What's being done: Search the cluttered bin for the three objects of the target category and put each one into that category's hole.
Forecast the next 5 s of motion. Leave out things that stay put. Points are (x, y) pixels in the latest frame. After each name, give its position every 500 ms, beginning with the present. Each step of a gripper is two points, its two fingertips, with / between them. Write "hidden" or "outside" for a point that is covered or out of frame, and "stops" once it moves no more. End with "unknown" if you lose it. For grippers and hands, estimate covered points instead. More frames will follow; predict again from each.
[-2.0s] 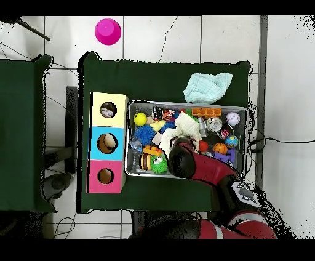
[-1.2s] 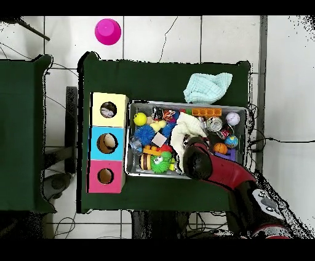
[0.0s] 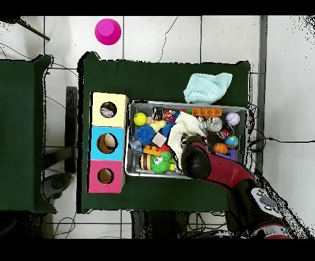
cream cloth: (187, 139) (186, 140) (186, 140) (186, 140) (186, 140) (186, 140) (186, 139) (185, 138) (188, 137) (190, 136) (191, 135)
gripper: (189, 134)/(198, 134) (192, 139)/(201, 139) (203, 139)/(203, 139) (202, 135)/(202, 135) (198, 131)/(201, 131) (190, 127)/(201, 127) (186, 131)/(196, 130) (178, 135)/(187, 134) (180, 132)/(188, 131) (188, 129)/(188, 129) (189, 129)/(189, 129)

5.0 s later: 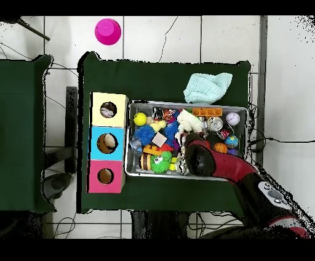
cream cloth: (191, 135) (198, 138) (215, 139) (225, 130) (219, 130) (207, 138) stops
gripper: (189, 129)/(189, 129) (203, 135)/(203, 135) (226, 135)/(226, 135) (236, 126)/(236, 126) (227, 121)/(238, 119) (227, 117)/(238, 115) (206, 128)/(217, 126) (183, 144)/(194, 142) (176, 144)/(186, 143) (159, 136)/(168, 134) (159, 145)/(167, 143)

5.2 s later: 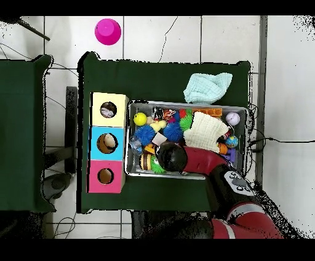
cream cloth: (205, 139) (205, 139) (205, 139) (207, 137) (215, 132) (224, 132) (225, 132) (218, 139) stops
gripper: (162, 147)/(170, 145) (168, 146)/(176, 143) (174, 146)/(182, 144) (188, 144)/(196, 140) (202, 138)/(210, 134) (215, 139)/(224, 135) (219, 143)/(229, 140) (206, 157)/(216, 157) (181, 161)/(192, 162) (160, 159)/(171, 160) (160, 155)/(169, 156)

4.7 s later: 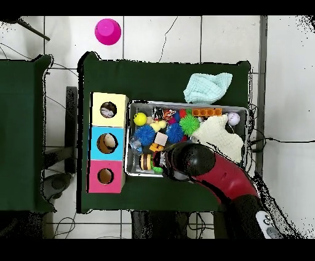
gripper: (158, 159)/(168, 160) (160, 154)/(169, 155) (157, 163)/(165, 164) (154, 160)/(162, 161) (155, 164)/(163, 165) (167, 167)/(176, 165) (196, 162)/(205, 159) (208, 154)/(217, 152) (224, 147)/(234, 145) (237, 140)/(248, 139) (235, 138)/(246, 138)

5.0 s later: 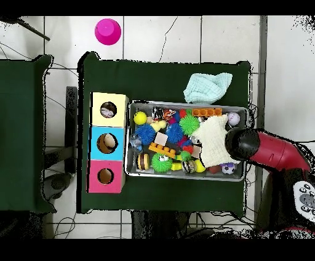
cream cloth: (217, 140) (214, 140) (212, 140) (208, 139) (202, 140) (191, 140) (170, 142) (155, 142) (151, 142) stops
green spiky ball: (190, 125) (190, 125) (189, 125) (188, 125) (186, 124) (182, 122) (185, 125) stops
gripper: (234, 138)/(245, 138) (226, 138)/(236, 139) (223, 138)/(232, 139) (215, 132)/(223, 133) (202, 130)/(208, 132) (191, 132)/(196, 135) (168, 133)/(173, 135) (140, 136)/(146, 136) (127, 141)/(135, 140) (133, 146)/(142, 145) (152, 158)/(161, 155)

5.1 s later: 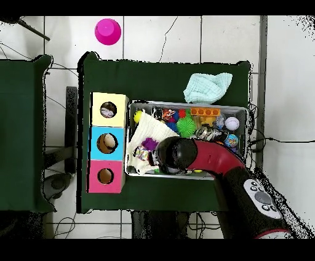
multicoloured crumpled wrapper: (143, 154) (143, 154) (143, 154) (143, 154) (143, 154) (140, 154) (134, 152) (135, 153) stops
gripper: (153, 158)/(162, 155) (167, 148)/(176, 147) (171, 141)/(180, 142) (163, 147)/(171, 150) (156, 151)/(164, 153) (147, 151)/(155, 153) (136, 151)/(144, 152) (134, 147)/(143, 148) (134, 143)/(143, 144) (128, 148)/(137, 149) (130, 154)/(139, 155)

